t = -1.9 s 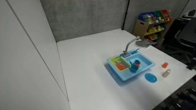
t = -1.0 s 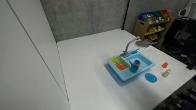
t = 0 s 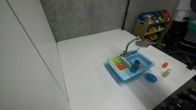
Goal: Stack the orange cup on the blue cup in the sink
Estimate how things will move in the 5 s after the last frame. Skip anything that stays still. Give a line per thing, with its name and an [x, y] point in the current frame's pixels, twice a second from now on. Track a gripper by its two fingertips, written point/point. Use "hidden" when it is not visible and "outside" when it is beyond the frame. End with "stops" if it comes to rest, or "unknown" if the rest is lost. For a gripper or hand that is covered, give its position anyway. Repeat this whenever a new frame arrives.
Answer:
gripper: [175, 46]/[165, 49] [175, 49]/[163, 50] [176, 52]/[164, 53] [174, 56]/[162, 55] [173, 55]/[161, 55] [174, 55]/[163, 54] [177, 58]/[165, 57] [176, 62]/[165, 60] [173, 64]/[163, 61] [172, 65]/[162, 62] [169, 66]/[162, 64]

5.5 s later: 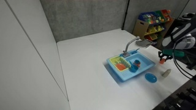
orange cup: [162, 61] [158, 56] [154, 53] [152, 53] [151, 54] [149, 55] [143, 56] [140, 57] [138, 57] stops
gripper: [165, 62]/[161, 61] [161, 56]/[156, 55] [156, 53]/[152, 52] [154, 53]/[150, 53] [154, 54]/[150, 54] [151, 55]/[147, 55] [145, 56]/[141, 57] [141, 56]/[138, 57] [140, 56]/[136, 57] stops

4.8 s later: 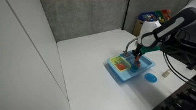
gripper: [139, 57]/[136, 58] [140, 58]/[136, 58] [140, 58]/[136, 59] [140, 59]/[137, 59] [140, 59]/[137, 59] [140, 59]/[137, 59] [140, 58]/[137, 59] [140, 58]/[137, 59] [142, 58]/[135, 59] [144, 57]/[135, 59] [145, 54]/[137, 56]

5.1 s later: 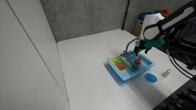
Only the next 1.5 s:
gripper: [146, 53]/[137, 56] [150, 48]/[141, 50] [157, 42]/[148, 45] [168, 35]/[159, 39]

